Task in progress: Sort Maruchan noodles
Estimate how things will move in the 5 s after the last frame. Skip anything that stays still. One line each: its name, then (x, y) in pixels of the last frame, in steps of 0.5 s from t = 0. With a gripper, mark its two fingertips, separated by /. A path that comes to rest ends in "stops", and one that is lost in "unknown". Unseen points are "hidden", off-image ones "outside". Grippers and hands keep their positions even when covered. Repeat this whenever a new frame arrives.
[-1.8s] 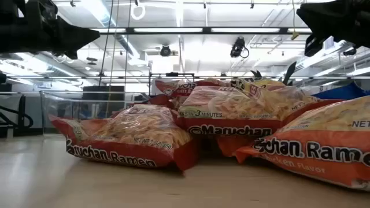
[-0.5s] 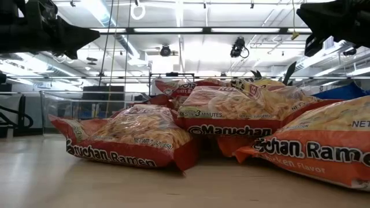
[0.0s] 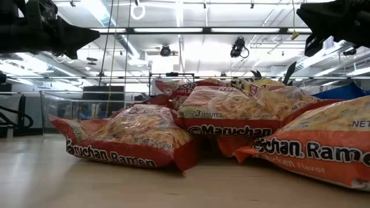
robot's right gripper: (299, 7)/(296, 12) (299, 7)/(296, 12) (299, 7)/(296, 12) (299, 7)/(296, 12) outside/(297, 1) (279, 33)/(278, 36) (297, 50)/(295, 53) (349, 57)/(335, 68) outside outside (339, 61)/(338, 61)

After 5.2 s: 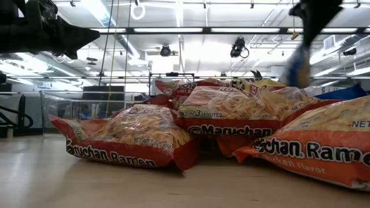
blue ramen packet: (297, 68) (272, 63) hidden hidden hidden hidden hidden hidden hidden hidden hidden
robot's right gripper: (305, 47)/(305, 47) (277, 43)/(277, 43) (287, 66)/(287, 65) (287, 77)/(286, 77) (282, 81)/(282, 80) (260, 88)/(255, 84) (262, 88)/(258, 88) (287, 80)/(278, 85) (306, 103)/(292, 105) (299, 109)/(298, 109) (306, 84)/(299, 86)

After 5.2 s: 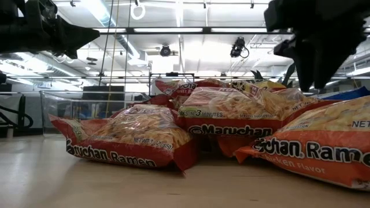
blue ramen packet: (336, 103) (331, 102) (325, 102) (305, 96) (275, 86) (254, 84) hidden hidden hidden hidden hidden
robot's right gripper: (320, 90)/(307, 92) (323, 110)/(313, 112) (317, 109)/(316, 109) (288, 76)/(288, 76) (276, 65)/(276, 65) (245, 77)/(246, 77) (253, 82)/(255, 81) (273, 71)/(271, 74) (311, 105)/(305, 108) (321, 131)/(313, 132) (327, 92)/(308, 102)

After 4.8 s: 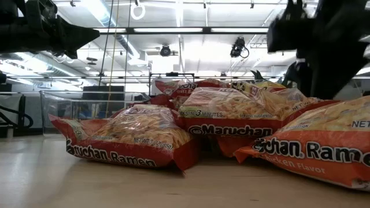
blue ramen packet: hidden hidden hidden hidden hidden hidden (265, 64) (245, 74) hidden hidden hidden
robot's right gripper: (315, 111)/(305, 116) (355, 86)/(329, 98) outside/(358, 155) outside (321, 113)/(320, 113) (287, 69)/(287, 69) (261, 47)/(261, 47) (242, 63)/(242, 63) (296, 101)/(295, 101) (286, 81)/(286, 81) (233, 29)/(232, 32)

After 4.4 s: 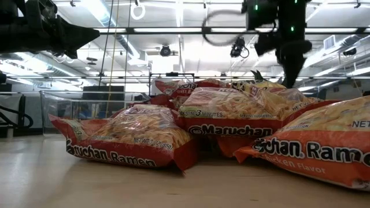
dark red ramen packet: (192, 91) (192, 91) (192, 91) (192, 91) (192, 92) (192, 92) (190, 91) (179, 83) (168, 74) (193, 89) hidden
robot's right gripper: (291, 88)/(291, 88) (243, 46)/(242, 49) (214, 10)/(213, 14) (175, 41)/(175, 43) (152, 67)/(151, 71) (157, 83)/(154, 87) (156, 98)/(155, 99) (159, 89)/(159, 89) (157, 54)/(157, 53) (182, 79)/(182, 79) (190, 90)/(190, 90)

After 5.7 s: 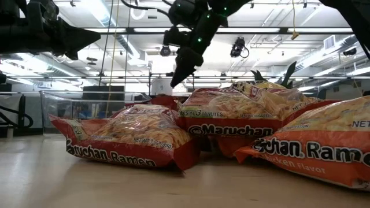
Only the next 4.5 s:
dark red ramen packet: (168, 110) (168, 110) (168, 110) (168, 110) (168, 112) (168, 111) (173, 101) (181, 90) (189, 95) (194, 98)
robot's right gripper: (171, 86)/(171, 85) (162, 69)/(159, 72) (163, 75)/(156, 78) (164, 96)/(150, 92) (167, 111)/(160, 103) (159, 105)/(159, 104) (164, 86)/(164, 85) (176, 47)/(176, 46) (186, 64)/(186, 64) (192, 89)/(192, 89)

